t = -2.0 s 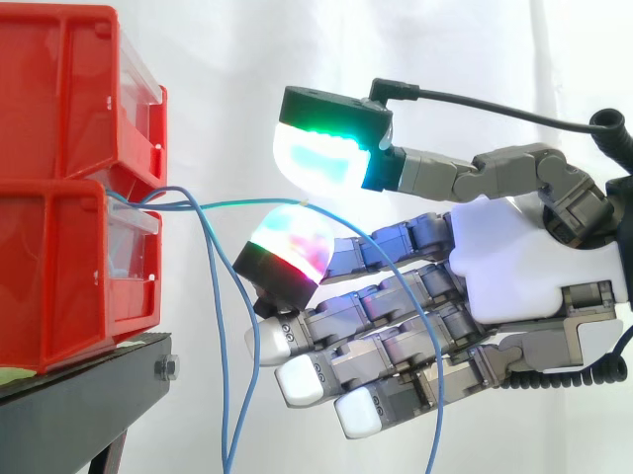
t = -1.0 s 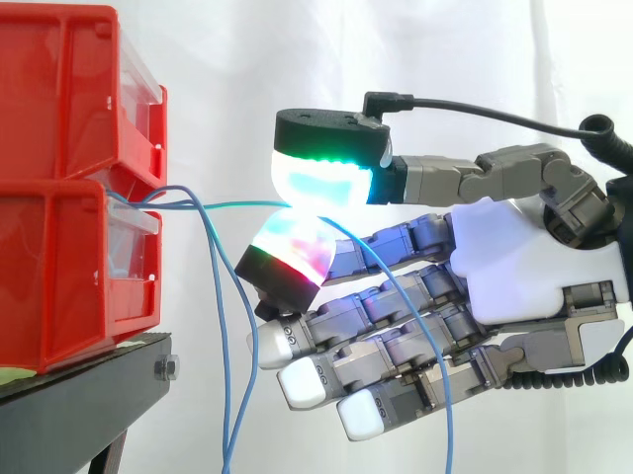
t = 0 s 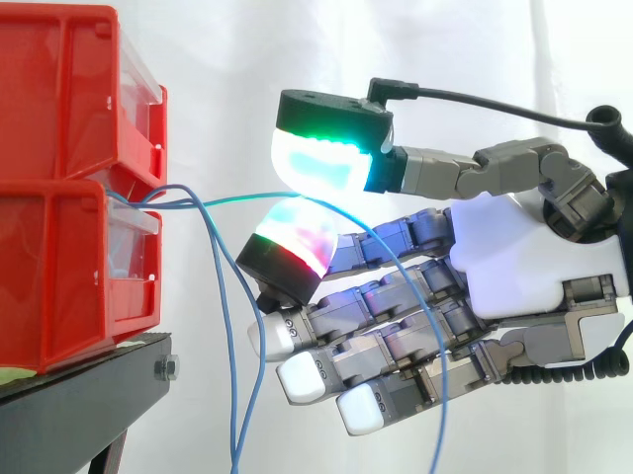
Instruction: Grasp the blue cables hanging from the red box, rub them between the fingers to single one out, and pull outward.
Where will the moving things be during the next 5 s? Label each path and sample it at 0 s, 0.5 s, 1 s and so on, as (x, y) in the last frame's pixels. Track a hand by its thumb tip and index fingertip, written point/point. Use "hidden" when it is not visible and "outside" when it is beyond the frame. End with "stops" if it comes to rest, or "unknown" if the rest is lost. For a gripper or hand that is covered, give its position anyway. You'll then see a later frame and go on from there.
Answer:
blue cable: (351, 218) (370, 233) (354, 234) (357, 229) (357, 227) (357, 228) (357, 228) (361, 230) (365, 235) (369, 252) (400, 228)
five-fingered robot hand: (303, 192)/(307, 202) (305, 198)/(308, 206) (310, 201)/(314, 221) (309, 199)/(315, 216) (309, 199)/(315, 214) (309, 202)/(315, 215) (310, 205)/(315, 215) (310, 204)/(315, 214) (312, 207)/(316, 216) (320, 231)/(327, 240) (372, 222)/(380, 230)

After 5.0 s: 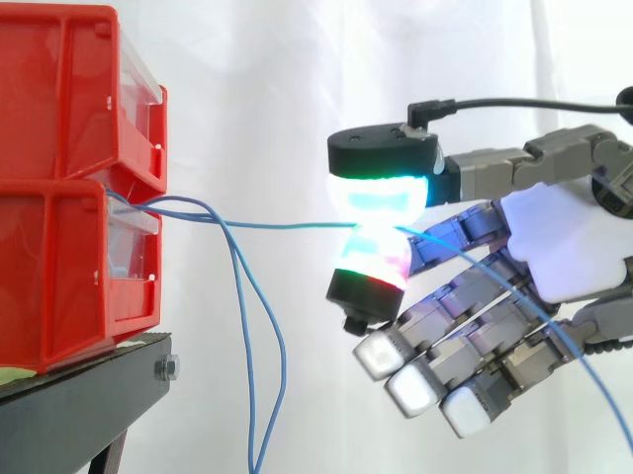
blue cable: (400, 228) (387, 232) (388, 269) (387, 270) (383, 243) stops
five-fingered robot hand: (372, 222)/(380, 230) (383, 227)/(389, 236) (390, 266)/(395, 274) (383, 266)/(389, 274) (367, 236)/(373, 244) stops

